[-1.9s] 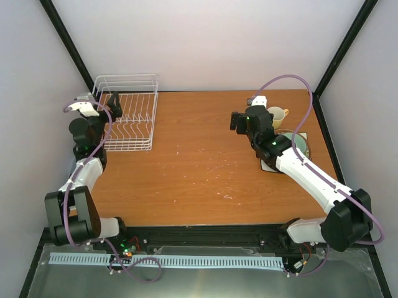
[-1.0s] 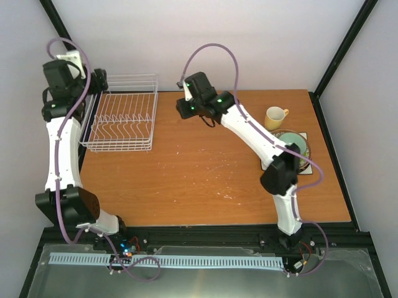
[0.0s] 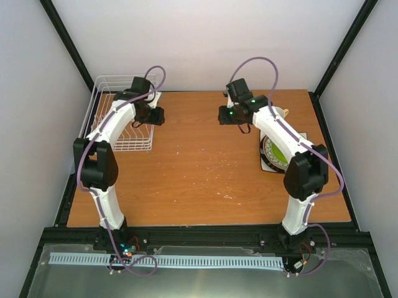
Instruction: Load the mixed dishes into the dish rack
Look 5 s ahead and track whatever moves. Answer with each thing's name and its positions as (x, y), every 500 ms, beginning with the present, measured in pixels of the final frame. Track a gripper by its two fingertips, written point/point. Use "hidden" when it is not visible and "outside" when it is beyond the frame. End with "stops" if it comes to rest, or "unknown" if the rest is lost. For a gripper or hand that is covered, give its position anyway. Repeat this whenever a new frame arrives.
white wire dish rack: (123, 114) (123, 114) (123, 114) (125, 115) (145, 116) (161, 121) (171, 129) (179, 135) stops
robot's left gripper: (152, 120)/(163, 121) (146, 129)/(156, 130) (150, 136)/(153, 136) (154, 140)/(155, 140) (175, 142)/(175, 142) (193, 148)/(194, 148) (206, 161)/(207, 161) (217, 167)/(218, 167) (214, 166)/(226, 167) (191, 144)/(211, 144) (145, 91)/(163, 91)
robot's right gripper: (218, 119)/(228, 118) (223, 120)/(234, 120) (223, 121)/(233, 121) (224, 122)/(234, 122) (227, 122)/(237, 122) (238, 124)/(249, 124) (238, 126)/(249, 126) (242, 126)/(254, 126) (242, 127)/(261, 127) (259, 122)/(277, 126) (276, 104)/(289, 108)

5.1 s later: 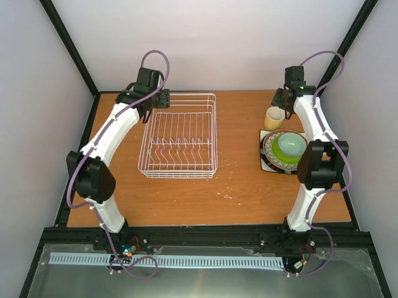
yellow mug: (275, 118) (275, 118) (275, 118) (274, 118) (255, 118) (235, 116) (225, 110) (224, 105) (220, 107) (218, 108) (211, 104)
robot's left gripper: (148, 96)/(165, 97) (143, 99)/(159, 100) (142, 100)/(158, 101) (141, 101)/(157, 102) (141, 101)/(156, 101) (154, 91)/(168, 91) (162, 93)/(173, 94) (181, 111)/(187, 109) (196, 114)/(200, 112) (208, 116)/(208, 116) (203, 111)/(204, 111)
robot's right gripper: (277, 101)/(290, 106) (283, 113)/(295, 119) (278, 115)/(288, 120) (276, 120)/(282, 123) (274, 119)/(275, 119) (217, 104)/(218, 103) (230, 110)/(231, 109) (227, 107)/(227, 107) (222, 110)/(222, 109) (219, 111)/(219, 111) (218, 111)/(226, 106)

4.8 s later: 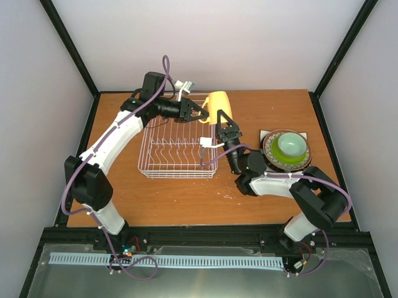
yellow mug: (218, 108) (200, 98) (181, 106) (182, 108) (184, 110) stops
robot's left gripper: (207, 116)/(208, 115) (193, 105)/(195, 106) (175, 115)/(177, 115) (177, 117)/(179, 118) (178, 120)/(180, 121) (178, 116)/(182, 119) (168, 109)/(182, 114) (151, 76)/(175, 83) (182, 69)/(201, 82) (188, 88)/(206, 100) (185, 93)/(204, 104)
robot's right gripper: (219, 112)/(220, 111) (230, 117)/(245, 110) (242, 119)/(266, 115) (244, 117)/(269, 113) (246, 116)/(271, 113) (247, 116)/(271, 112) (246, 115)/(270, 112) (267, 99)/(298, 102) (312, 118)/(328, 125) (306, 141)/(315, 148) (305, 146)/(312, 152)

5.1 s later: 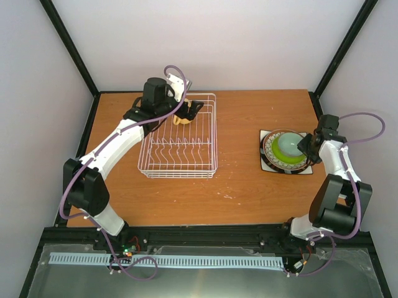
pale green floral bowl: (291, 145) (291, 142) (281, 121) (251, 104) (217, 106) (213, 106) (213, 105) (213, 104) (213, 103) stops
robot's left gripper: (185, 93)/(203, 104) (183, 94)/(202, 105) (173, 94)/(189, 102) (188, 104)/(188, 109) (201, 109)/(198, 114) (203, 107)/(199, 111) (206, 105)/(202, 109) (206, 104)/(204, 105) (209, 105)/(207, 107) stops
robot's right gripper: (304, 148)/(310, 154) (303, 150)/(304, 150) (290, 128)/(290, 129) (249, 111)/(249, 112) (221, 112)/(221, 112) (215, 113)/(214, 114) (214, 113)/(214, 114) (216, 110)/(215, 111) (215, 109)/(215, 109) stops

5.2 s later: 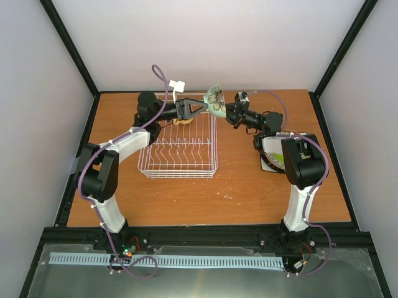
pale green floral bowl: (215, 102) (218, 110) (210, 107) (204, 110) (200, 114) (201, 117) (201, 120) stops
robot's left gripper: (208, 106)/(208, 107) (210, 111)/(211, 113) (198, 109)/(201, 111) (190, 88)/(199, 91) (185, 111)/(196, 117) (191, 120)/(200, 127) (195, 114)/(205, 121) (198, 118)/(208, 125) (192, 109)/(209, 122) (185, 66)/(209, 78) (207, 101)/(222, 109)
robot's right gripper: (217, 107)/(216, 108) (214, 105)/(211, 112) (216, 105)/(213, 113) (256, 121)/(254, 127) (260, 126)/(260, 131) (264, 131)/(262, 136) (264, 131)/(262, 136) (264, 130)/(263, 136) (265, 128)/(263, 134) (287, 108)/(293, 111) (298, 159)/(303, 165)

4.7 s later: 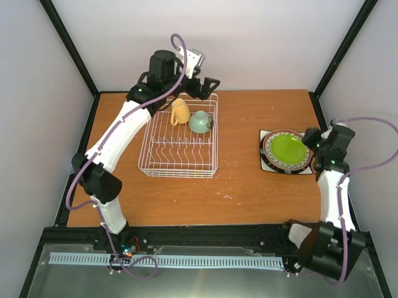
lime green plate: (289, 149) (289, 149) (289, 149) (289, 149) (286, 148) (284, 145) (280, 134) (269, 121) (241, 108) (219, 107) (210, 109)
robot's left gripper: (200, 71)/(218, 83) (207, 101)/(221, 110) (206, 100)/(221, 110) (204, 100)/(219, 109) (201, 98)/(217, 108) (200, 101)/(216, 109) (204, 105)/(217, 112) (210, 113)/(217, 117) (205, 116)/(218, 124) (204, 117)/(221, 122) (207, 114)/(211, 114)
robot's right gripper: (308, 129)/(314, 134) (299, 155)/(304, 161) (300, 157)/(306, 163) (299, 156)/(305, 162) (298, 155)/(302, 159) (298, 155)/(298, 156) (295, 145)/(295, 146) (284, 131)/(284, 131) (247, 118)/(247, 118) (227, 116)/(227, 116) (218, 119)/(218, 119)

